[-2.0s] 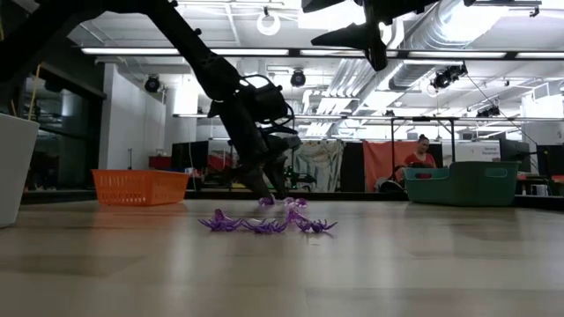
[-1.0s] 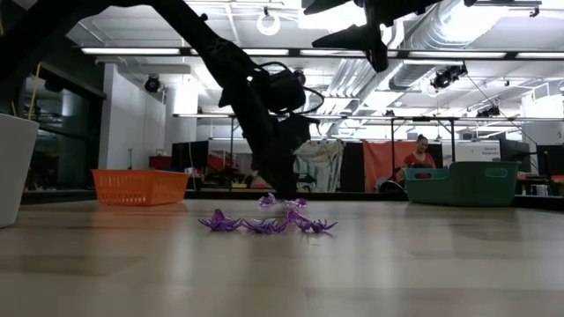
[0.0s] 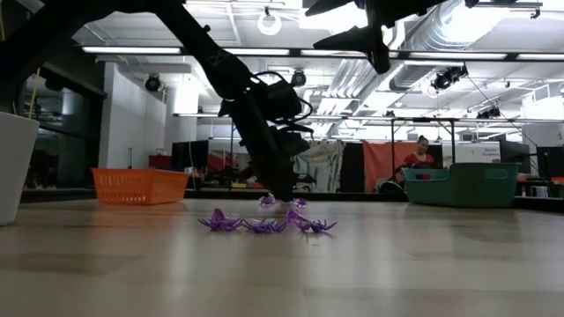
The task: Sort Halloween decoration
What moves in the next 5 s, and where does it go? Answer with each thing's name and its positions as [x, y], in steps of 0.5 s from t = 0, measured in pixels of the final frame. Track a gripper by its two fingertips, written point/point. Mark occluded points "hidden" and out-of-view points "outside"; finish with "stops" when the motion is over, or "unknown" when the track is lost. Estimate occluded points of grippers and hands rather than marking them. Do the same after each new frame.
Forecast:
white toy bone: [279, 205] [270, 206] [260, 207] [253, 209] [246, 210] [242, 211] [243, 210] [243, 210] [243, 210] [242, 210] [241, 121]
robot's left gripper: [289, 202]/[289, 202] [277, 203]/[277, 203] [259, 202]/[259, 202] [249, 170]/[249, 170] [239, 189]/[246, 188] [239, 202]/[249, 201] [241, 204]/[250, 202] [233, 213]/[241, 214] [233, 214]/[233, 214] [234, 209]/[234, 209] [242, 121]/[243, 121]
robot's right gripper: [304, 18]/[312, 46] [304, 20]/[312, 47] [304, 21]/[313, 48] [305, 26]/[315, 51] [306, 30]/[316, 54] [307, 33]/[318, 57] stops

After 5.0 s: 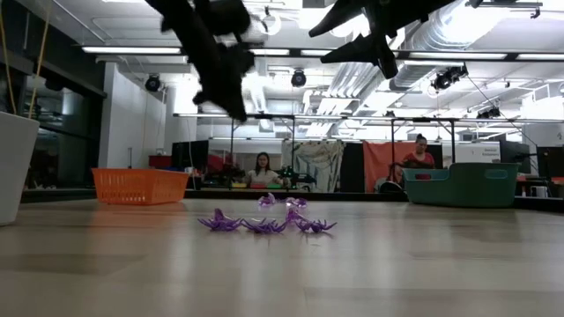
robot's left gripper: [242, 121]/[243, 121] outside outside [202, 32]/[202, 32] [148, 132]/[148, 132] [135, 177]/[136, 177] [131, 184]/[135, 184] [179, 136]/[185, 133] outside outside outside
robot's right gripper: [308, 37]/[319, 60] outside/[307, 23] outside/[304, 5] outside/[304, 5] outside/[306, 16] [300, 5]/[308, 28] [300, 10]/[309, 33] [300, 10]/[309, 33] outside/[303, 23] outside/[298, 3] outside/[298, 3]

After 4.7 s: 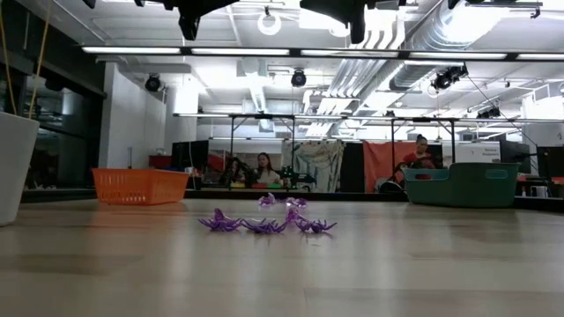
robot's left gripper: outside [245, 25]/[247, 17] [260, 128]/[265, 125] [256, 188]/[262, 187] [265, 192]/[270, 190] [262, 194]/[267, 193] [255, 174]/[260, 172] [262, 190]/[268, 188] [260, 197]/[266, 196] [273, 194]/[279, 192] [254, 198]/[260, 197]
robot's right gripper: outside/[298, 3] outside/[298, 3] outside/[298, 2] outside/[298, 3] outside/[299, 7] outside/[299, 7] outside/[300, 13] outside/[301, 15] outside/[301, 16] outside/[301, 17] outside/[302, 23]

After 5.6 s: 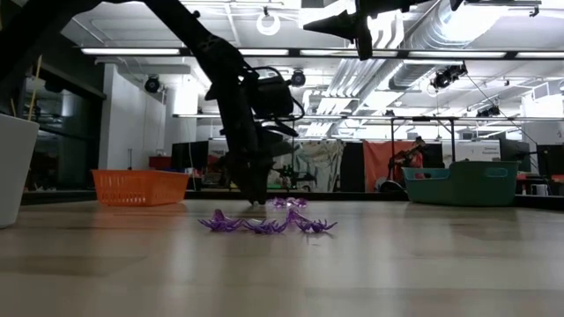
robot's left gripper: [253, 203]/[259, 202] [250, 208]/[255, 208] [252, 208]/[253, 208] [260, 136]/[260, 136] [259, 11]/[259, 11] outside outside [227, 16]/[227, 16] [152, 132]/[152, 132] [135, 165]/[139, 165] [201, 104]/[206, 96]
robot's right gripper: outside/[302, 26] outside/[302, 26] outside/[302, 26] [297, 0]/[303, 26] [298, 5]/[305, 28] outside/[300, 13] outside/[298, 4] outside/[298, 5] outside/[301, 13] stops

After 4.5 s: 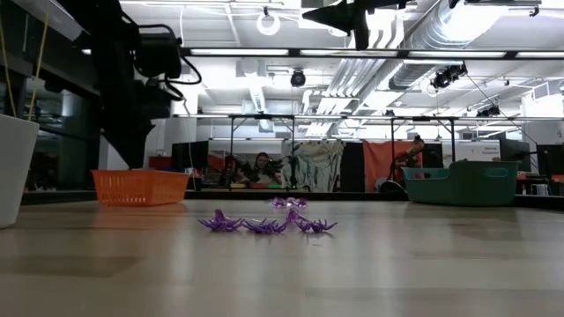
purple spider ring: [265, 226] [265, 226] [265, 226] [265, 226] [265, 226] [265, 226] [272, 225] [280, 223] [384, 223] [418, 229] [420, 231]
purple spider ring: [316, 226] [316, 226] [316, 226] [316, 226] [316, 226] [316, 226] [317, 226] [319, 226] [325, 228] stops
robot's left gripper: [135, 165]/[139, 165] [201, 104]/[206, 96] outside outside outside [226, 6]/outside [226, 5]/outside [226, 7]/outside [226, 7]/outside [226, 6]/outside [228, 1]/outside
robot's right gripper: outside/[301, 16] outside/[301, 14] outside outside/[302, 6] [282, 67]/[284, 86] [249, 184]/[249, 184] [271, 210]/[271, 210] [282, 232]/[282, 232] [392, 245]/[392, 245] [447, 180]/[447, 180] [355, 25]/[355, 25]

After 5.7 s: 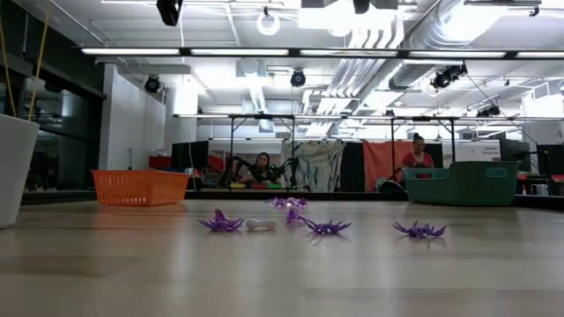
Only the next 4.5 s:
white toy bone: [261, 225] [261, 225] [261, 225] [261, 225] [261, 225] [259, 209] [256, 177] hidden hidden hidden
robot's left gripper: outside outside [264, 104]/[265, 98] [258, 202]/[261, 201] [253, 236]/[256, 238] [245, 243]/[245, 243] [262, 145]/[262, 145] [252, 8]/[252, 7] outside outside
robot's right gripper: outside outside [322, 7]/[322, 7] [345, 13]/[345, 13] [353, 31]/[353, 31] [353, 31]/[353, 31] [354, 31]/[354, 31] [354, 32]/[354, 33] outside outside

